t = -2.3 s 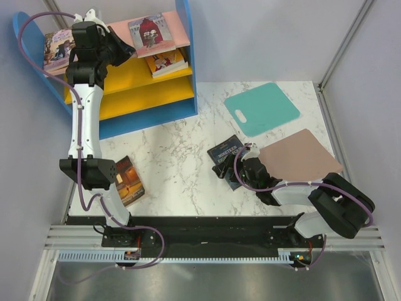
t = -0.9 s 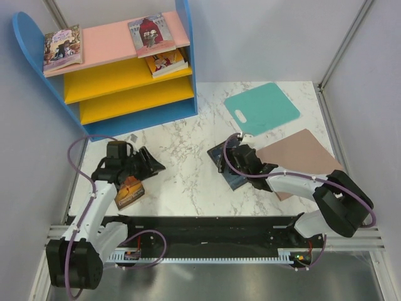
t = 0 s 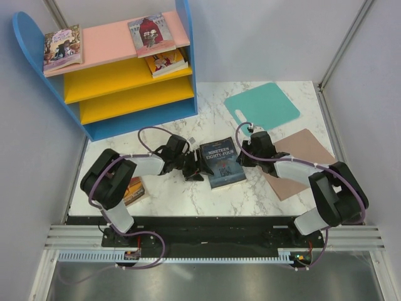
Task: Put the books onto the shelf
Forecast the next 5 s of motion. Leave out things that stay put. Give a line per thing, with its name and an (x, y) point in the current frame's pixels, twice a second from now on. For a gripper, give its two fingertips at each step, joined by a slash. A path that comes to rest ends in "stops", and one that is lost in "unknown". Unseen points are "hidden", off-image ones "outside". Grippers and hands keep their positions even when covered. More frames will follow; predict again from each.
dark blue Nineteen Eighty-Four book: (223, 163) (223, 162) (223, 161) (224, 153) (223, 148) (223, 143) (220, 147) (214, 155) (210, 159) (210, 163) (209, 162)
robot's left gripper: (204, 179)/(213, 174) (211, 178)/(220, 173) (205, 177)/(216, 172) (205, 179)/(213, 174) (217, 174)/(221, 167) (227, 163)/(227, 163) (221, 166)/(222, 166) (212, 175)/(212, 175) (207, 181)/(207, 181) (206, 183)/(207, 183) (205, 185)/(208, 182)
robot's right gripper: (237, 160)/(240, 160) (229, 157)/(233, 157) (228, 161)/(228, 161) (223, 148)/(223, 148) (222, 145)/(222, 145) (224, 147)/(224, 147) (224, 152)/(233, 153) (221, 165)/(231, 169) (223, 163)/(234, 166) (222, 157)/(237, 160) (214, 160)/(227, 162)

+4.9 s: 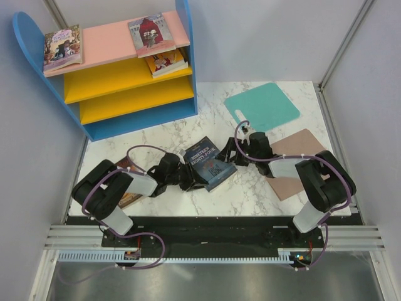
dark blue Nineteen Eighty-Four book: (209, 164) (208, 158) (208, 157) (208, 157) (209, 157) (205, 145) (198, 123) (192, 102) (180, 62) (157, 25) (152, 20)
robot's left gripper: (205, 185)/(208, 182) (204, 174)/(207, 172) (202, 176)/(208, 172) (204, 175)/(205, 174) (205, 172)/(206, 172) (204, 168)/(205, 167) (188, 134)/(189, 134) (186, 130)/(186, 130) (174, 85)/(175, 84) (150, 39)/(149, 38) (143, 28)/(142, 25)
robot's right gripper: (216, 158)/(230, 161) (212, 161)/(226, 163) (212, 161)/(225, 164) (212, 161)/(224, 164) (212, 162)/(224, 164) (215, 169)/(228, 172) (223, 174)/(235, 178) (219, 173)/(231, 177) stops

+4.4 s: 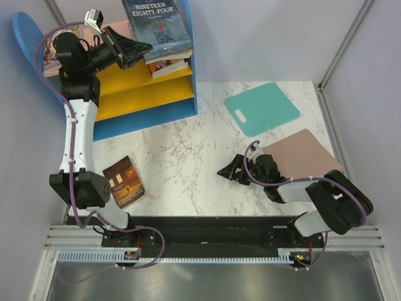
dark blue Nineteen Eighty-Four book: (158, 26) (153, 21) (149, 17) (151, 21) (154, 25) (155, 29) (153, 34) (152, 40) stops
robot's left gripper: (152, 48)/(152, 46) (144, 26)/(143, 24) (143, 32)/(142, 30) (144, 35)/(143, 32) (146, 43)/(141, 25) (144, 41)/(138, 19) (142, 47)/(135, 23) (143, 61)/(134, 38) (144, 69)/(136, 47) (142, 72)/(140, 62) (131, 61)/(134, 52)

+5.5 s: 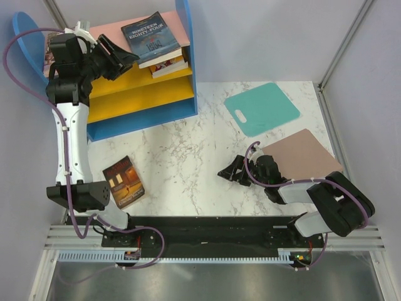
dark blue Nineteen Eighty-Four book: (152, 40) (152, 40) (153, 39) (157, 36) (156, 31) (151, 28) (153, 31) stops
robot's left gripper: (131, 64)/(138, 57) (132, 65)/(139, 57) (142, 63)/(143, 61) (143, 59)/(143, 59) (139, 46)/(139, 46) (137, 46)/(137, 46) (138, 51)/(139, 45) (135, 54)/(137, 40) (131, 96)/(139, 81) (127, 168)/(136, 157) (100, 184)/(109, 167)
robot's right gripper: (219, 174)/(230, 177) (218, 174)/(230, 177) (218, 174)/(230, 177) (218, 174)/(230, 177) (218, 174)/(230, 177) (218, 174)/(230, 177) (218, 174)/(230, 178) (218, 174)/(230, 178) (217, 174)/(229, 177) (182, 179)/(199, 176) (181, 181)/(197, 178)

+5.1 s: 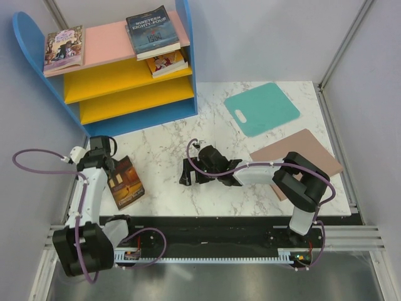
brown and orange Edward Tulane book: (124, 182) (124, 182) (125, 182) (139, 178) (153, 174) (153, 175) (152, 176) (156, 177) (186, 168) (192, 167) (196, 159)
robot's left gripper: (100, 185)/(108, 170) (97, 195)/(97, 195) (107, 190)/(107, 190) (127, 167)/(127, 167) (152, 158)/(152, 158) (150, 160)/(150, 160) (148, 162)/(148, 162) (149, 162)/(149, 162) (157, 161)/(161, 159) (172, 167)/(178, 160) (183, 170)/(186, 165)
robot's right gripper: (181, 181)/(197, 178) (180, 181)/(196, 178) (180, 181)/(196, 178) (180, 180)/(195, 177) (170, 176)/(183, 176) (158, 173)/(167, 174) (159, 173)/(162, 174) (164, 177)/(164, 178) (195, 167)/(195, 167) (200, 165)/(200, 165) (198, 154)/(198, 154)

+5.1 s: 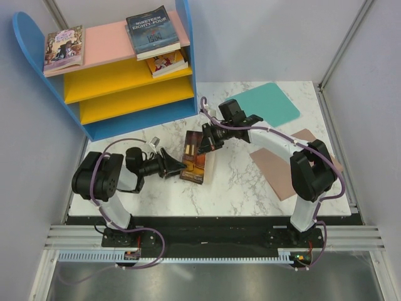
brown and orange Edward Tulane book: (197, 157) (210, 160) (210, 149) (195, 131) (181, 117) (172, 100) (168, 75) (157, 33) (147, 16) (143, 15) (147, 22)
robot's left gripper: (184, 170)/(187, 166) (200, 173)/(200, 173) (199, 163)/(199, 163) (186, 146)/(186, 146) (172, 136)/(172, 136) (161, 125)/(161, 125) (156, 99)/(156, 99) (146, 55)/(146, 55) (137, 33)/(137, 33) (132, 31)/(132, 31) (138, 36)/(138, 36)
robot's right gripper: (198, 153)/(198, 153) (199, 153)/(199, 153) (209, 155)/(219, 154) (221, 169)/(237, 168) (222, 171)/(238, 171) (217, 165)/(232, 165) (214, 163)/(229, 163) (220, 170)/(236, 170) (233, 142)/(253, 141) (238, 143)/(259, 142) (239, 143)/(260, 142)

